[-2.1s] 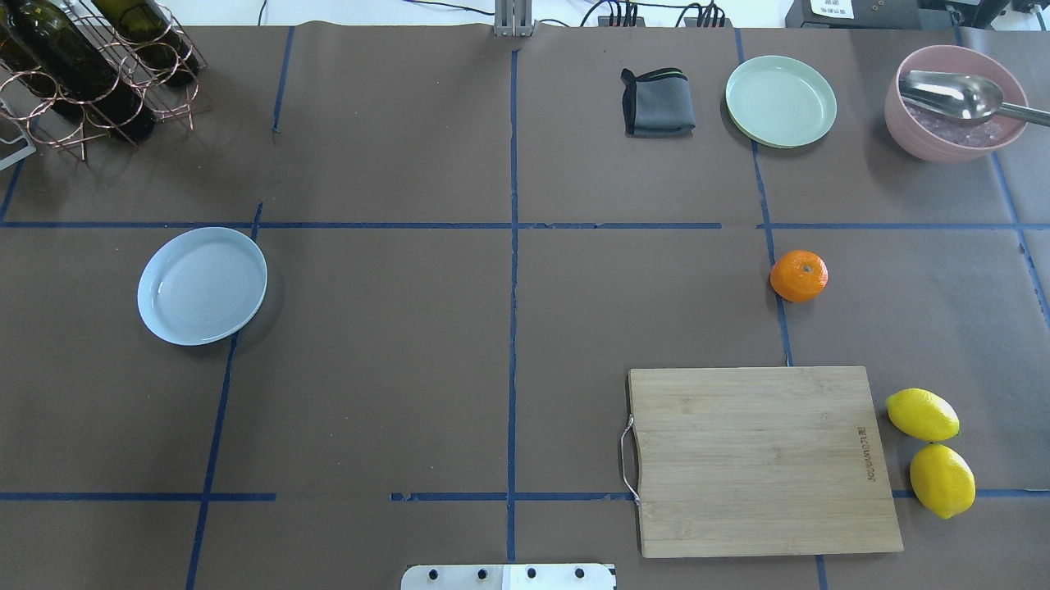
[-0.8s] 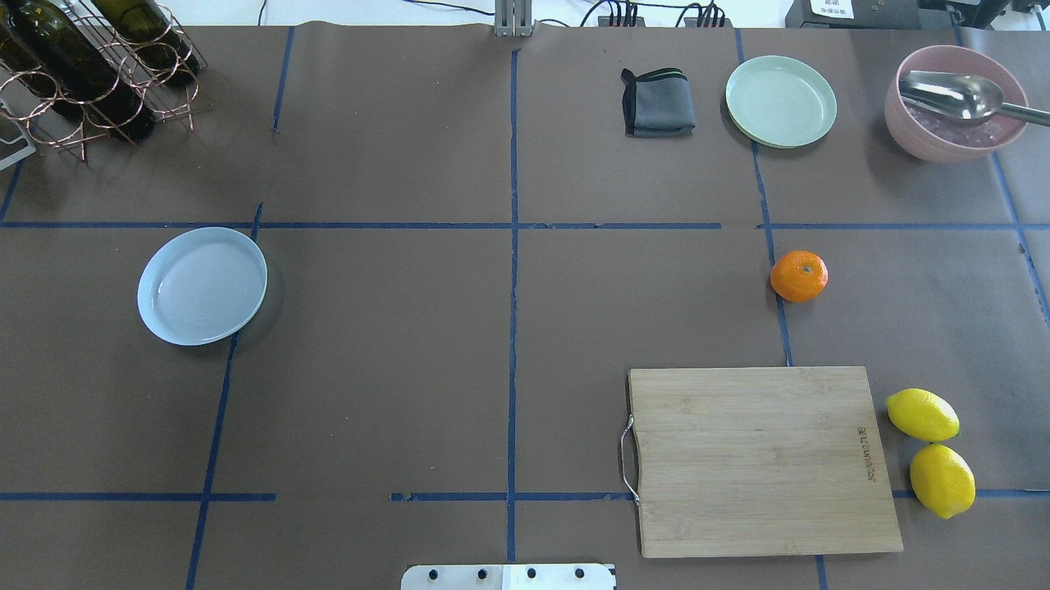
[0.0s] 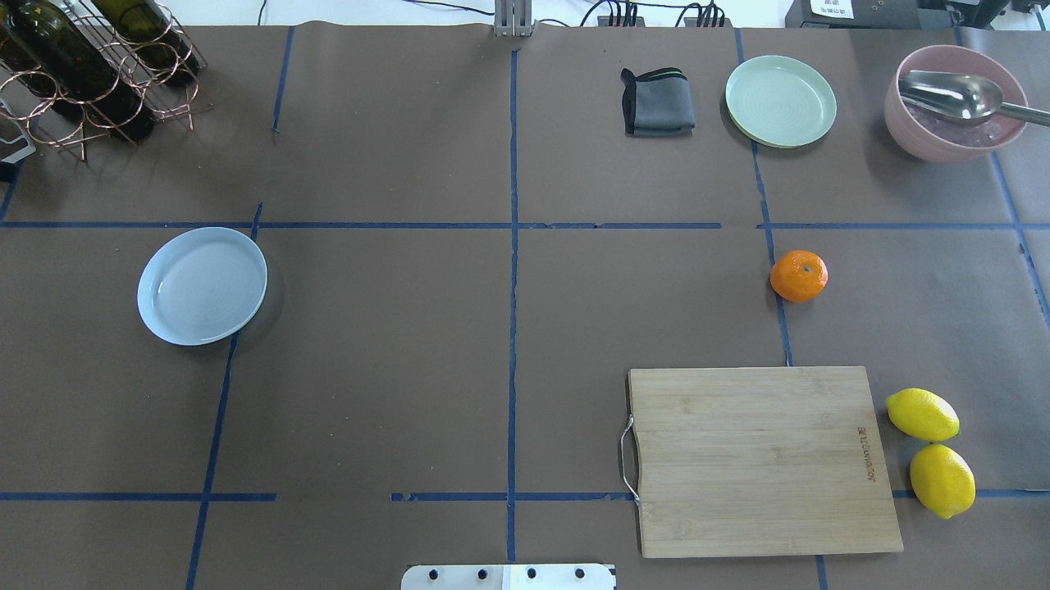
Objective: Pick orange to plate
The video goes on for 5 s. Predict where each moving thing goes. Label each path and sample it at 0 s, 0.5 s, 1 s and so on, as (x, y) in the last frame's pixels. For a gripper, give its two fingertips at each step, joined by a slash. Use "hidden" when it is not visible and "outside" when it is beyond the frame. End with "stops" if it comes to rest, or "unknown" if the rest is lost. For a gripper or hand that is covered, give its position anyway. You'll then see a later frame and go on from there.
light blue plate: (202, 285) (202, 285) (202, 285) (203, 285) (209, 282) (273, 251) (431, 218) (510, 254) (522, 271) stops
robot's left gripper: outside/(24, 177) (89, 235)/(142, 238) (125, 271)/(165, 270) (135, 278)/(163, 277) (154, 278)/(156, 278) (209, 243)/(210, 243) (371, 223)/(373, 222) (458, 272)/(459, 271) (453, 279)/(465, 277) (348, 242)/(409, 244) (123, 145)/(188, 172)

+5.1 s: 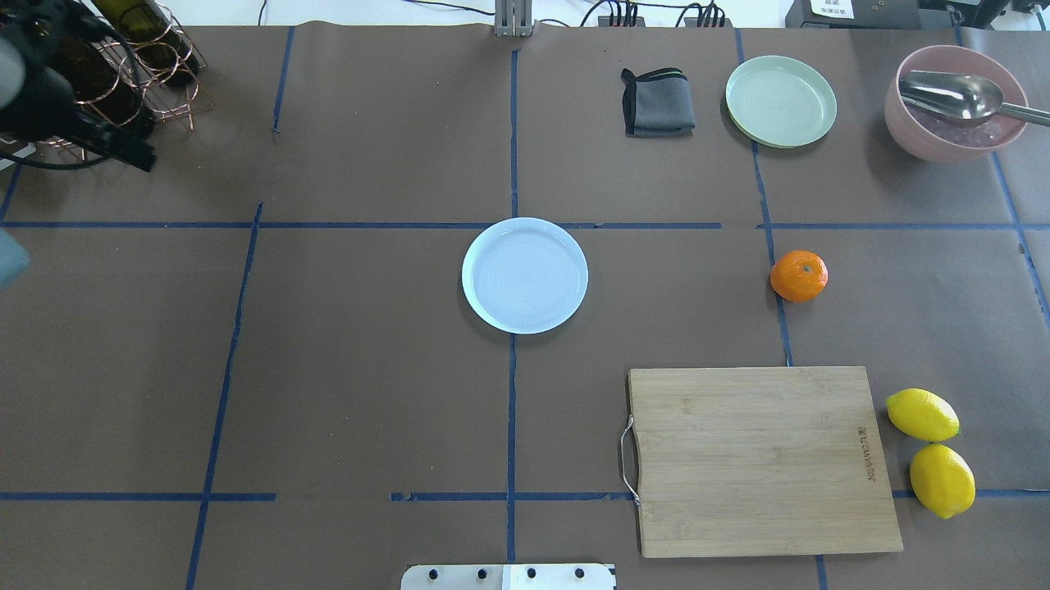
orange: (799, 275) (799, 275) (799, 275) (799, 275) (799, 275) (799, 275) (799, 275) (780, 269) (681, 248) (587, 241) (537, 255)
robot's left gripper: (78, 138)/(142, 166) outside outside outside stops
robot's right gripper: outside outside (1027, 216)/outside (883, 233)/(938, 217) (791, 256)/(845, 242) (777, 270)/(830, 254) (771, 284)/(823, 267) (756, 274)/(798, 260) (660, 247)/(704, 237) (526, 226)/(573, 222) (491, 251)/(537, 248)

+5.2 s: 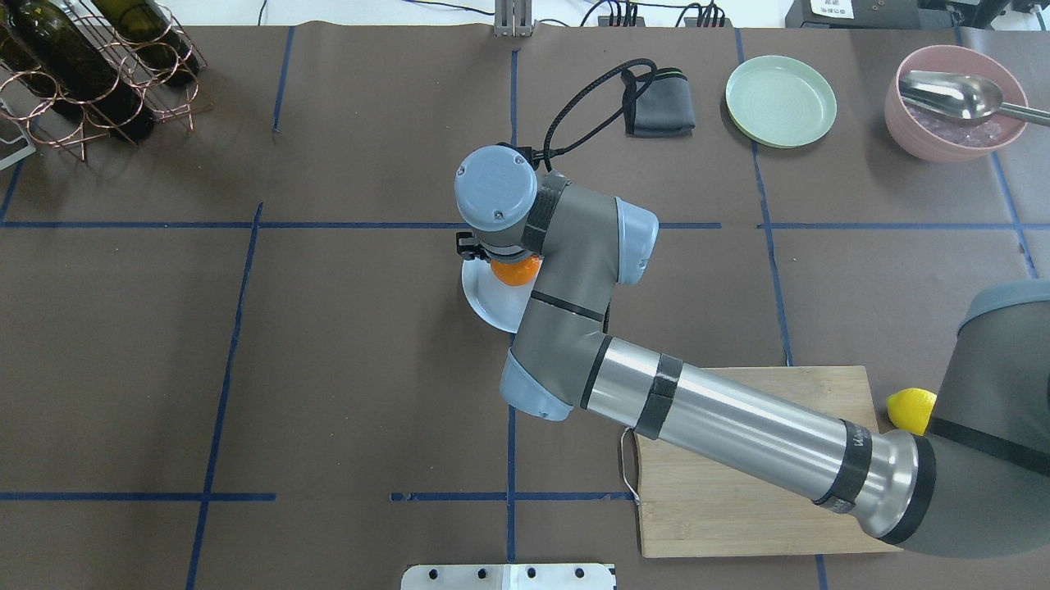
robot's right gripper: (494, 256)/(539, 253) (493, 256)/(544, 252) (521, 204)/(582, 200) (710, 121)/(769, 111) (923, 100)/(976, 76) outside outside outside outside stops

